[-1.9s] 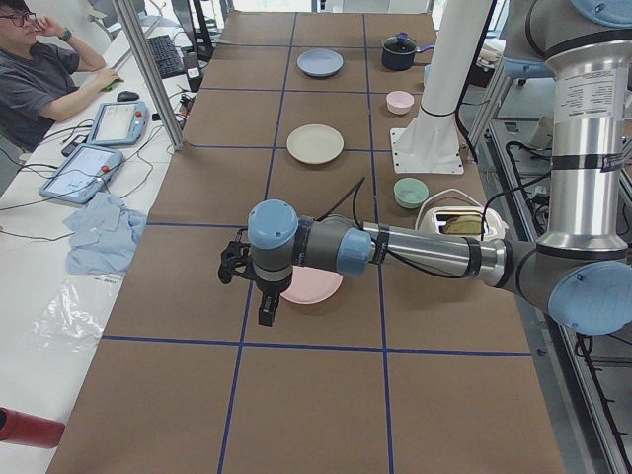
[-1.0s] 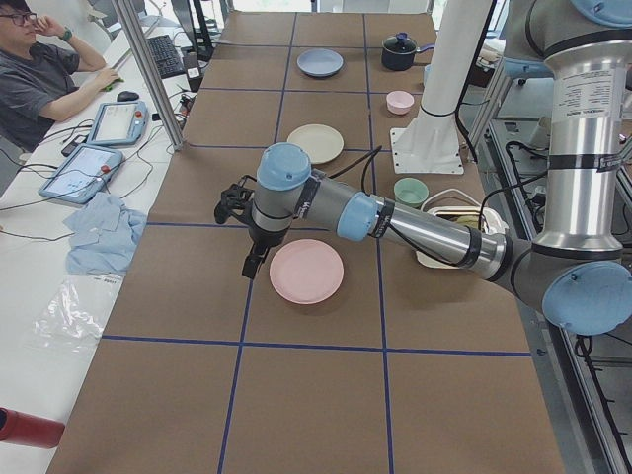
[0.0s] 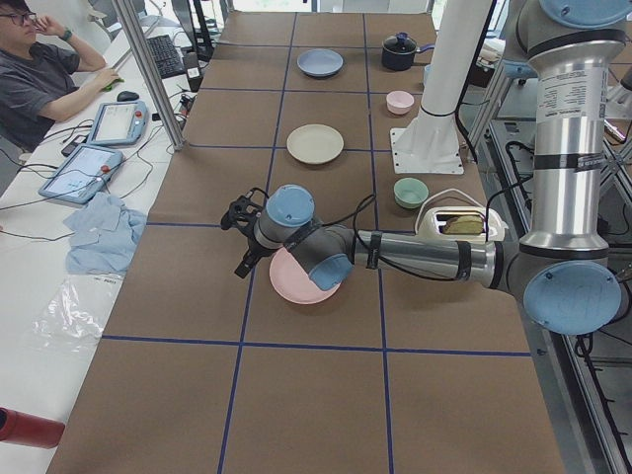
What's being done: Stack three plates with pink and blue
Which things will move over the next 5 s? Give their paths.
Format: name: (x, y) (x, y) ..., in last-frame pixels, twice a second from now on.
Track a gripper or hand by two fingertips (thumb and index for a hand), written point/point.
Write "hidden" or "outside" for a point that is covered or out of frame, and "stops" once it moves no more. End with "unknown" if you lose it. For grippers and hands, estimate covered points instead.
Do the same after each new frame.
pink plate: (306, 271) (306, 270) (306, 269) (306, 269) (305, 244) (305, 220) (304, 196) (308, 176) (311, 156) (314, 141) (314, 142)
robot's left gripper: (243, 270)/(262, 245) (270, 293)/(281, 267) (284, 306)/(292, 284) (296, 303)/(300, 290) (300, 295)/(302, 292) (299, 272)/(300, 270) (293, 221)/(294, 220) (298, 162)/(298, 161) (305, 149)/(305, 148) (312, 153)/(312, 151) (312, 155)/(313, 153)

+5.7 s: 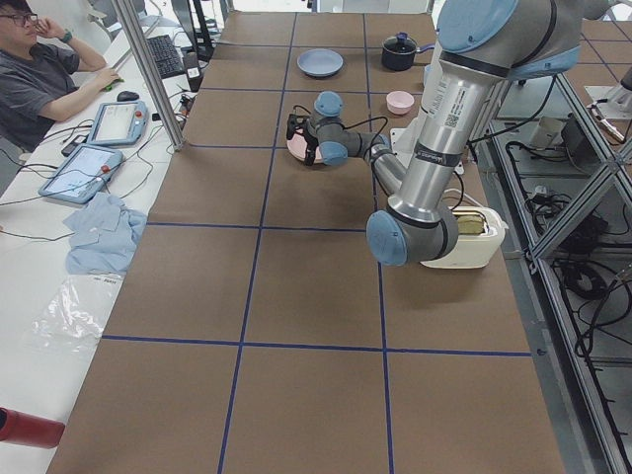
blue plate: (320, 62) (320, 62) (320, 62) (320, 62) (322, 63) (324, 63) (323, 64) (313, 66) (302, 72) (297, 89) (309, 116)
robot's left gripper: (306, 163)/(309, 143) (291, 175)/(301, 154) (282, 183)/(295, 164) stops
robot's right gripper: (309, 9)/(304, 2) (315, 28)/(312, 20) (320, 41)/(318, 34) (322, 49)/(321, 45) (324, 52)/(323, 48) (324, 52)/(324, 51) (322, 52)/(322, 52) (316, 52)/(316, 51) (302, 58)/(302, 58) (298, 80)/(298, 80) (313, 112)/(313, 112)

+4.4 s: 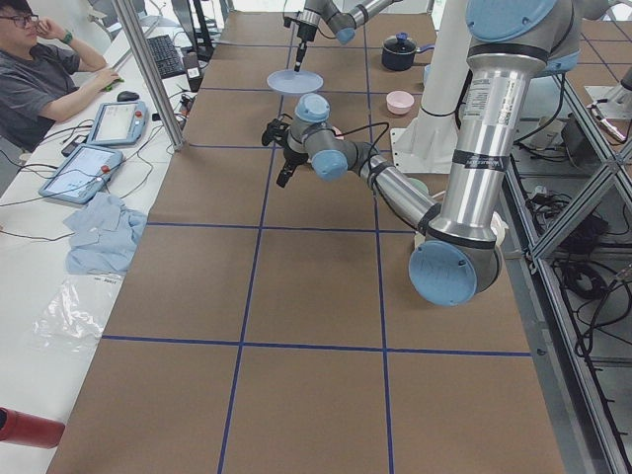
blue plate: (294, 82) (306, 109) (317, 135) (316, 137) stops
hand on the left: (36, 33)/(29, 22) (36, 33)/(29, 22) (36, 32)/(29, 21) (40, 27)/(31, 18) (43, 22)/(34, 15) (44, 20)/(34, 11) (45, 20)/(34, 13) (46, 20)/(34, 13) (48, 18)/(36, 10) (50, 17)/(37, 8) (52, 15)/(40, 5)
robot's left gripper: (282, 185)/(294, 166) (282, 185)/(294, 166) (282, 186)/(294, 166) (281, 187)/(294, 167) (278, 190)/(291, 170) (253, 229)/(274, 211) (243, 310)/(268, 287) (266, 363)/(284, 329) (269, 351)/(283, 316) (270, 352)/(285, 318) (277, 355)/(290, 320)
robot's right gripper: (297, 72)/(297, 72) (309, 107)/(309, 106) (317, 116)/(318, 116) (315, 116)/(316, 111) (303, 98)/(304, 88) (292, 60)/(288, 48) (300, 25)/(295, 14) (317, 13)/(313, 4) (325, 15)/(322, 7) stops

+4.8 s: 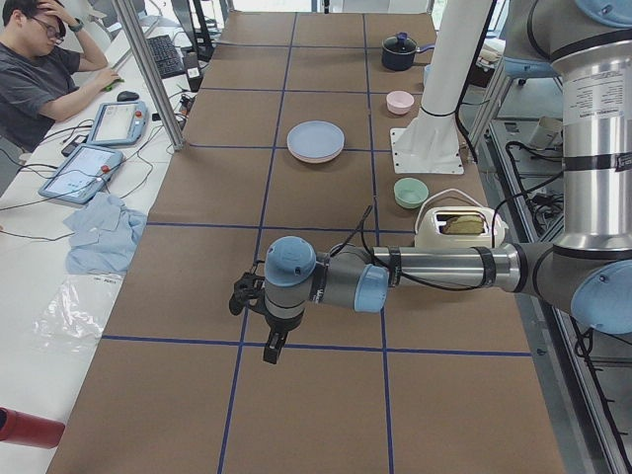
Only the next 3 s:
hand on the left: (51, 16)/(38, 6) (54, 14)/(42, 4) (56, 13)/(45, 4) (50, 21)/(40, 14) (45, 28)/(35, 23) (41, 33)/(31, 25) (38, 38)/(29, 26)
robot's left gripper: (274, 355)/(288, 321) (285, 354)/(296, 318) stops

